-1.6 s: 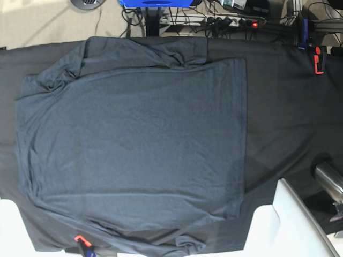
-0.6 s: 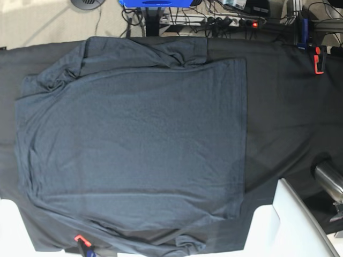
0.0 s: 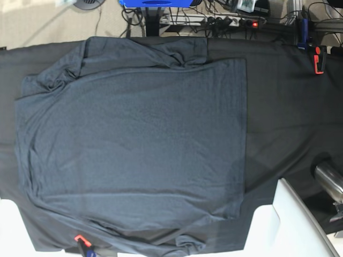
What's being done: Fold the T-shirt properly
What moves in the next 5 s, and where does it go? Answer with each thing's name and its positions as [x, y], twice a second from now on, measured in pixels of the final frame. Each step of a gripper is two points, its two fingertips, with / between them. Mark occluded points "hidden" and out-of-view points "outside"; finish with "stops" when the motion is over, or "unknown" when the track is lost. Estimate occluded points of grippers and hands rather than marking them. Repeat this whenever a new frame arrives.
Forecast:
robot's left gripper: [235, 14]/[235, 14] [238, 39]/[231, 38] [234, 44]/[226, 43] [231, 48]/[224, 46] [215, 46]/[208, 45] [215, 51]/[207, 50] [223, 54]/[200, 49] [209, 55]/[186, 51] [190, 51]/[186, 50] [192, 57]/[191, 56] [184, 55]/[183, 55]
robot's right gripper: outside [77, 42]/[76, 42] [57, 61]/[54, 61] [66, 82]/[38, 83] [51, 98]/[29, 90] [52, 91]/[30, 82] [52, 88]/[30, 80] [51, 88]/[29, 81] [51, 85]/[29, 78] [40, 83]/[27, 68] [41, 90]/[31, 73]

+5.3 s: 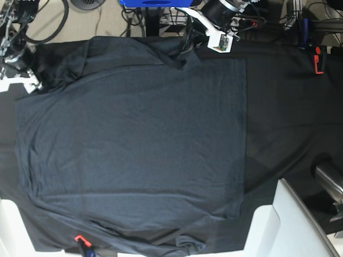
dark blue long-sleeved T-shirt: [134, 142] [134, 142] [133, 142] [134, 146] [135, 148] [135, 150] stops
robot's left gripper: [185, 52]/[184, 52] [185, 52]/[184, 52] [183, 51]/[182, 51] [182, 63]/[182, 62] [194, 96]/[193, 96] [196, 97]/[196, 97] [212, 101]/[211, 101] [216, 101]/[211, 100] [243, 87]/[240, 87] [257, 55]/[243, 56] [261, 53]/[237, 57]
robot's right gripper: [42, 92]/[33, 75] [40, 80]/[39, 79] [33, 79]/[33, 78] [35, 99]/[34, 98] [43, 115]/[43, 114] [50, 118]/[49, 117] [57, 121]/[56, 121] [61, 132]/[49, 120] [26, 115]/[13, 93] [25, 121]/[16, 100] [40, 125]/[30, 110]

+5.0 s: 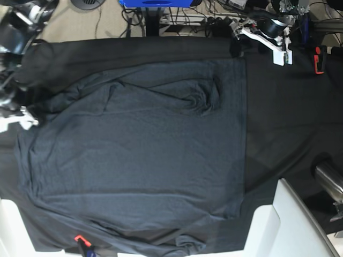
dark blue long-sleeved T-shirt: [136, 152] [136, 152] [136, 152] [136, 152] [135, 151] [135, 150] [136, 147] [136, 135] [136, 128] [138, 135] [141, 144]
robot's left gripper: [261, 53]/[237, 57] [255, 45]/[235, 50] [260, 51]/[241, 57] [254, 61]/[234, 68] [242, 67]/[225, 72] [225, 66]/[225, 66] [249, 75]/[248, 75] [253, 53]/[253, 53] [253, 43]/[253, 43] [250, 58]/[250, 58] [253, 79]/[253, 79]
robot's right gripper: [40, 125]/[30, 110] [42, 114]/[41, 113] [43, 112]/[43, 111] [43, 111]/[43, 110] [44, 111]/[43, 110] [42, 107]/[41, 106] [36, 106]/[35, 105] [41, 84]/[40, 83] [37, 75]/[37, 74] [37, 94]/[36, 92] [41, 103]/[40, 102]

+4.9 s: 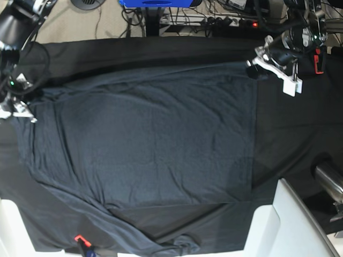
dark blue long-sleeved T-shirt: [141, 143] [141, 147] [142, 149] [143, 150] stops
robot's left gripper: [253, 76]/[252, 76] [253, 84]/[253, 85] [251, 92]/[251, 92] [251, 96]/[250, 97] [253, 101]/[253, 101] [264, 110]/[249, 118] [265, 102]/[249, 109] [265, 97]/[249, 104] [282, 90]/[265, 96] [285, 77]/[280, 78] [288, 72]/[274, 75]
robot's right gripper: [36, 100]/[36, 99] [42, 108]/[41, 107] [47, 117]/[46, 116] [49, 121]/[48, 121] [49, 124]/[48, 123] [54, 135]/[52, 134] [53, 133]/[52, 132] [61, 139]/[45, 132] [17, 153]/[5, 139] [17, 122]/[11, 96] [16, 130]/[18, 104]

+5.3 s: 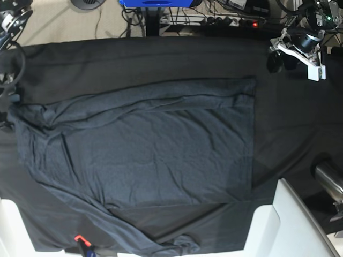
dark blue long-sleeved T-shirt: [141, 152] [141, 152] [141, 152] [141, 152] [141, 152] [141, 152] [141, 152] [141, 152] [141, 151] [142, 148] [141, 142]
robot's left gripper: [288, 69]/[273, 72] [288, 70]/[273, 72] [287, 66]/[272, 69] [277, 64]/[263, 68] [269, 72]/[256, 77] [262, 77]/[252, 84] [258, 83]/[248, 90] [248, 85]/[244, 88] [246, 85]/[246, 85] [258, 82]/[258, 82] [266, 79]/[265, 80]
robot's right gripper: [10, 129]/[15, 103] [11, 132]/[17, 106] [23, 124]/[25, 114] [30, 118]/[31, 114] [31, 115]/[32, 114] [31, 115]/[31, 114] [31, 115]/[31, 114] [31, 116]/[31, 115] [31, 115]/[32, 114] [28, 108]/[28, 107] [18, 108]/[18, 107]

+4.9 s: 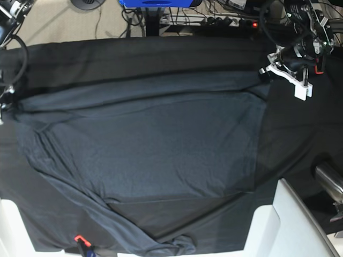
dark blue long-sleeved T-shirt: [141, 143] [141, 134] [143, 125] [143, 119] stops
robot's left gripper: [265, 80]/[264, 80] [266, 70]/[266, 70] [274, 58]/[273, 59] [275, 55]/[274, 55] [275, 55]/[274, 55] [307, 47]/[287, 57] [327, 57]/[307, 68] [330, 79]/[310, 89] stops
robot's right gripper: [16, 112]/[16, 112] [19, 92]/[19, 91] [18, 84]/[18, 83] [22, 76]/[22, 75] [20, 83]/[21, 65] [15, 81]/[17, 62] outside [5, 139]/outside [33, 145]/[13, 142] [38, 138]/[19, 135] [31, 136]/[30, 136]

